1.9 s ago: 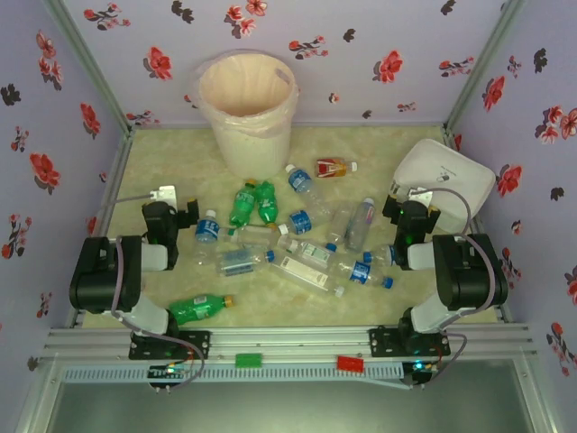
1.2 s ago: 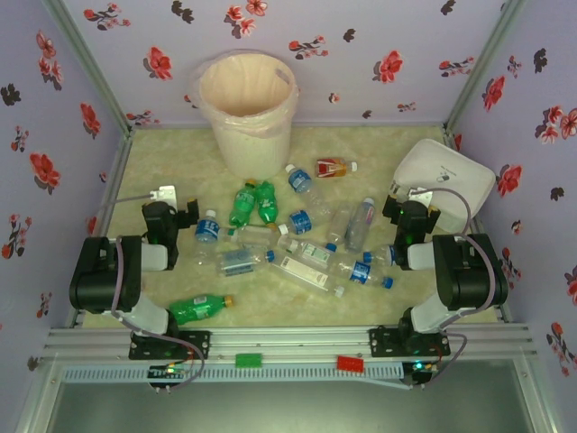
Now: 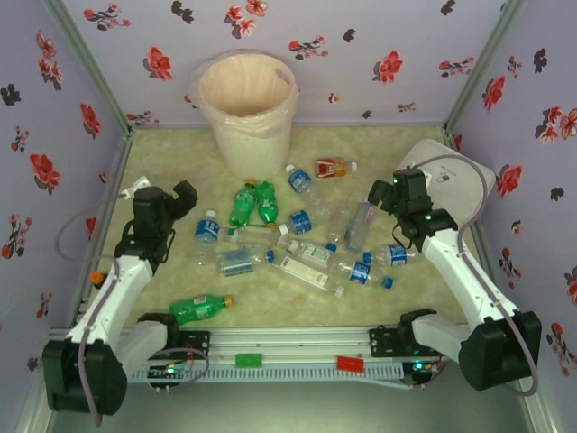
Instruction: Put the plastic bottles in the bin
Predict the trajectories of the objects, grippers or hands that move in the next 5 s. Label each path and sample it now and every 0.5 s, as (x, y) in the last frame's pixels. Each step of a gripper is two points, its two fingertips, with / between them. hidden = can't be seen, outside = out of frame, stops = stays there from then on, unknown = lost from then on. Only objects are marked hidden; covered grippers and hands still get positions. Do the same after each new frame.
small clear bottle with blue label and blue cap: (390, 255) (390, 255) (390, 257) (390, 258) (384, 223) (351, 213) (318, 203) (292, 168) (265, 126) (237, 83) (246, 94)
clear Pepsi bottle with blue label: (361, 272) (361, 272) (361, 275) (364, 288) (369, 292) stops
robot's left gripper: (160, 206)/(185, 187) (226, 212)/(254, 203) (235, 216)/(265, 210) (252, 210)/(279, 209) (288, 200)/(309, 205) (307, 210)/(325, 220) (310, 210)/(326, 218) (312, 209)/(321, 212) (282, 204)/(292, 205) (238, 102)/(250, 101) (238, 84)/(254, 81)
robot's right gripper: (381, 190)/(412, 203) (393, 231)/(418, 254) (399, 244)/(412, 271) (402, 252)/(410, 268) (395, 200)/(404, 214) (334, 179)/(347, 188) (311, 183)/(324, 190) (305, 179)/(324, 189) (339, 177)/(361, 194) (348, 199)/(373, 215) (349, 200)/(375, 215)

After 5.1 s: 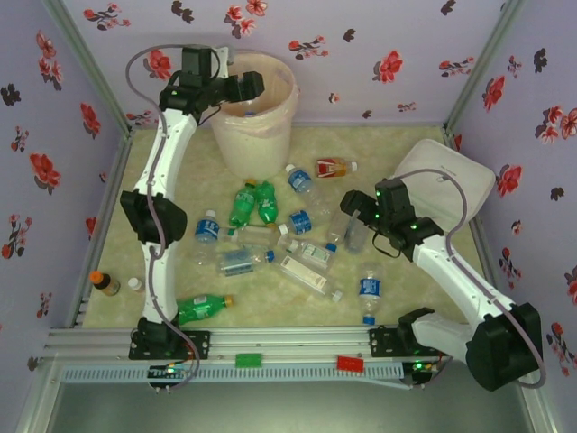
green bottle with yellow cap: (198, 308) (198, 308) (198, 308) (198, 308) (198, 308) (198, 302) (193, 310) (177, 267) (165, 161) (199, 79) (237, 56)
robot's left gripper: (234, 88)/(259, 83) (209, 94)/(241, 91) (175, 192)/(205, 179) (176, 272)/(202, 245) (186, 308)/(207, 277) (197, 314)/(211, 281) (193, 323)/(204, 294) (182, 293)/(188, 273) (155, 169)/(166, 152) (192, 55)/(208, 44) (233, 60)/(250, 56)
robot's right gripper: (349, 201)/(375, 216) (341, 193)/(369, 206) (327, 186)/(353, 197) (322, 191)/(349, 201) (327, 187)/(355, 195) (333, 180)/(362, 189) (336, 185)/(365, 193) (337, 186)/(366, 195) (336, 189)/(365, 198) (336, 194)/(365, 204) (340, 195)/(366, 208)

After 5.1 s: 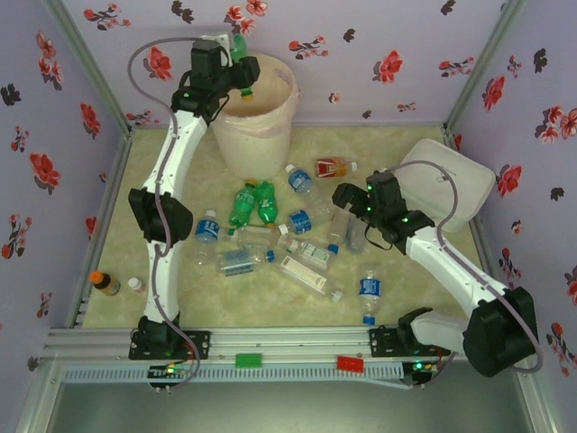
clear Pepsi bottle with blue label: (370, 291) (370, 291) (370, 291) (370, 291) (370, 291) (368, 286) (330, 225) (301, 206) (294, 207) (294, 207) (273, 148)
robot's left gripper: (235, 67)/(252, 63) (228, 67)/(258, 62) (235, 108)/(265, 111) (246, 208)/(270, 204) (242, 197)/(268, 189) (242, 201)/(267, 191) (255, 201)/(276, 198) (273, 213)/(292, 218) (287, 211)/(304, 216) (296, 213)/(305, 215) (283, 177)/(296, 180)
robot's right gripper: (340, 193)/(367, 207) (343, 196)/(368, 212) (353, 211)/(383, 225) (359, 244)/(391, 253) (358, 272)/(382, 279) (358, 268)/(375, 274) (324, 202)/(340, 207) (288, 184)/(300, 190) (283, 186)/(296, 192) (283, 185)/(308, 197) (337, 172)/(365, 188)

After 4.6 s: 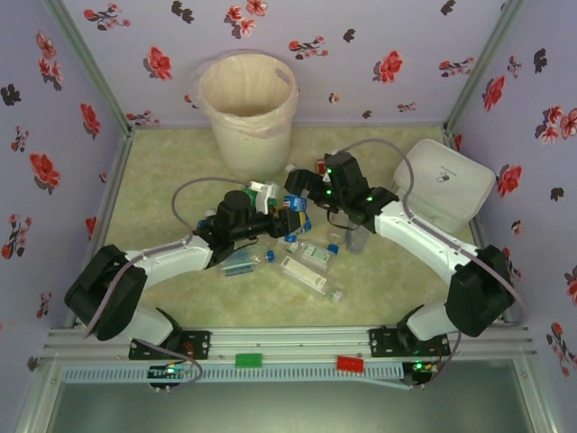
clear Pepsi bottle with blue label: (294, 207) (268, 133) (253, 97) (246, 88) hidden hidden hidden hidden hidden hidden hidden
robot's left gripper: (295, 213)/(304, 215) (276, 152)/(289, 155) (238, 69)/(254, 70) (237, 94)/(258, 94) (231, 88)/(261, 88) (235, 109)/(267, 112) (255, 202)/(282, 204) (257, 205)/(286, 205) (259, 204)/(287, 203) (264, 198)/(292, 197) (288, 205)/(313, 208)
robot's right gripper: (290, 182)/(316, 194) (343, 178)/(372, 194) (350, 195)/(380, 209) (351, 207)/(382, 219) (349, 207)/(380, 217) (345, 207)/(376, 216) (347, 208)/(376, 218) (354, 210)/(375, 218) (356, 210)/(373, 218) (359, 217)/(374, 224) (362, 202)/(373, 209)

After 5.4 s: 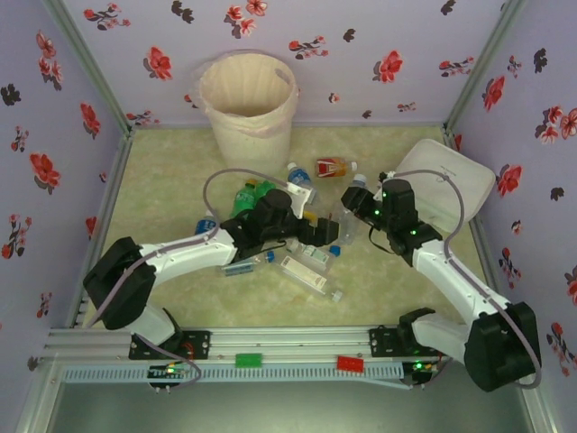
bluish clear bottle with white cap: (351, 210) (340, 209) (340, 208) (315, 183) (283, 132) (250, 80) hidden hidden hidden hidden hidden
square clear bottle with blue cap: (336, 227) (336, 227) (336, 227) (336, 227) (336, 227) (336, 227) (337, 227) (337, 227) (338, 227) (336, 220) (332, 208)
robot's left gripper: (316, 218)/(339, 226) (331, 220)/(351, 228) (339, 226)/(348, 229) (315, 202)/(325, 204) (264, 109)/(277, 111) (238, 77)/(251, 77) (233, 95)/(262, 93) (212, 102)/(243, 102) (226, 169)/(250, 165) (264, 203)/(286, 202) (289, 207)/(309, 207)
robot's right gripper: (345, 194)/(355, 201) (337, 194)/(345, 200) (334, 193)/(347, 202) (351, 171)/(376, 185) (344, 195)/(368, 210) (342, 201)/(365, 215) (337, 201)/(361, 215) (327, 210)/(352, 221) (332, 214)/(348, 220) (333, 208)/(344, 212) (324, 189)/(334, 195)

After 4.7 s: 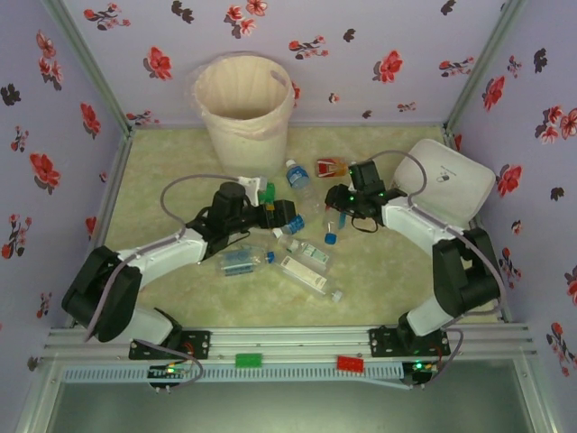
square clear bottle with blue cap: (334, 215) (329, 202) (320, 195) (319, 198) (299, 150) (280, 102) (254, 67) hidden hidden hidden hidden
robot's left gripper: (275, 208)/(297, 207) (298, 207)/(317, 206) (309, 206)/(326, 205) (320, 212)/(330, 211) (311, 203)/(323, 204) (295, 144)/(311, 149) (247, 71)/(265, 74) (230, 88)/(260, 89) (218, 93)/(251, 95) (224, 174)/(251, 172) (242, 209)/(267, 205)
robot's right gripper: (330, 199)/(342, 204) (318, 179)/(328, 185) (314, 176)/(323, 181) (313, 179)/(323, 185) (315, 165)/(340, 178) (338, 170)/(364, 183) (334, 186)/(359, 201) (339, 201)/(364, 215) (337, 193)/(363, 208) (336, 161)/(352, 183) (333, 156)/(339, 180)

